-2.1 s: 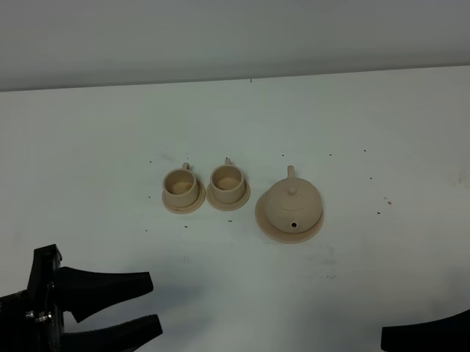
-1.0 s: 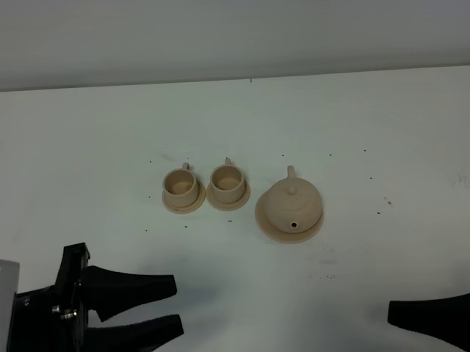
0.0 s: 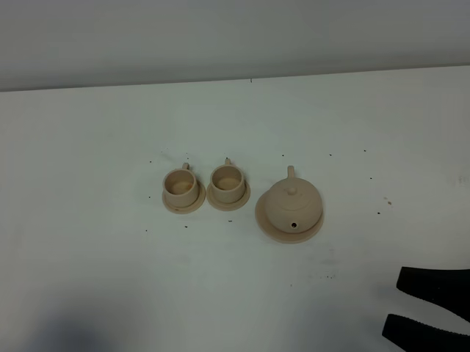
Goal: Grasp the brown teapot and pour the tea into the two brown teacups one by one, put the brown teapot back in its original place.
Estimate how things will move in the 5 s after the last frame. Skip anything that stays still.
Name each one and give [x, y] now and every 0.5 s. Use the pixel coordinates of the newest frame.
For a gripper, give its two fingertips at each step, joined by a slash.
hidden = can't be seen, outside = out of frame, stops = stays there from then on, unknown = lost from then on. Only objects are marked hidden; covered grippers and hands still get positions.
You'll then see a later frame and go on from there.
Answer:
right gripper: [399, 277]/[385, 325] [399, 278]/[385, 326] [399, 279]/[386, 321] [395, 250]/[385, 274] [380, 139]/[375, 155] [405, 41]/[404, 55] [384, 86]/[389, 99] [356, 122]/[366, 132] [345, 122]/[361, 129] [335, 122]/[356, 127] [310, 97]/[330, 102]

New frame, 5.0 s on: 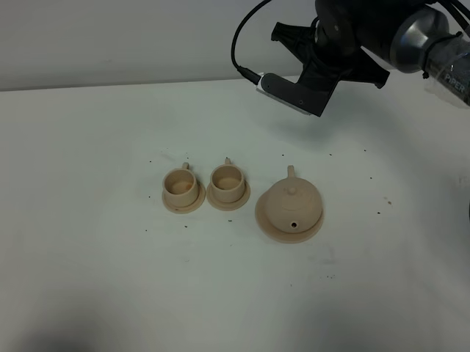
right gripper: [308, 95]/[328, 100] [313, 109]/[333, 116] [305, 116]/[325, 123] [303, 135]/[323, 141] [296, 155]/[316, 161] [284, 166]/[303, 171] [283, 173]/[303, 177] [282, 167]/[301, 172] [283, 170]/[302, 175] [283, 173]/[303, 178] [289, 175]/[308, 180]

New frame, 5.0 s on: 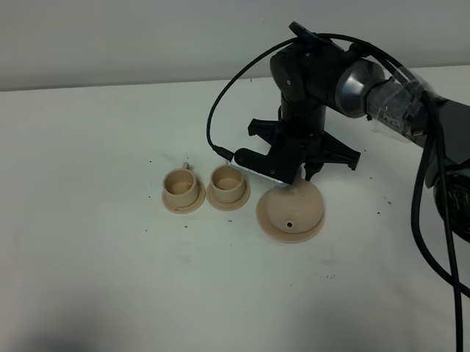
right gripper: [289, 175]/[308, 180] [294, 177]/[308, 181] [299, 179]/[308, 181] [300, 179]/[308, 181] [301, 179]/[308, 181] [301, 179]/[308, 181] [299, 176]/[306, 178] [297, 176]/[304, 178] [299, 176]/[307, 179] [293, 174]/[307, 180] [295, 173]/[309, 180]

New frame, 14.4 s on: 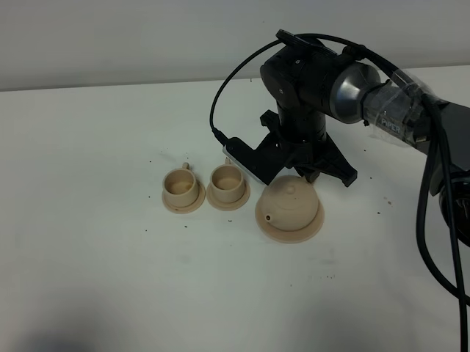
brown teapot: [290, 202] [289, 200] [289, 198] [294, 191] [296, 187] [296, 189] stops
right gripper: [302, 177]/[310, 183] [303, 176]/[311, 182] [304, 175]/[312, 181] [310, 168]/[317, 175] [311, 162]/[318, 170] [313, 167]/[320, 175] [314, 172]/[321, 179] [313, 174]/[320, 182] [309, 174]/[317, 185] [311, 173]/[320, 184] [318, 175]/[327, 187]

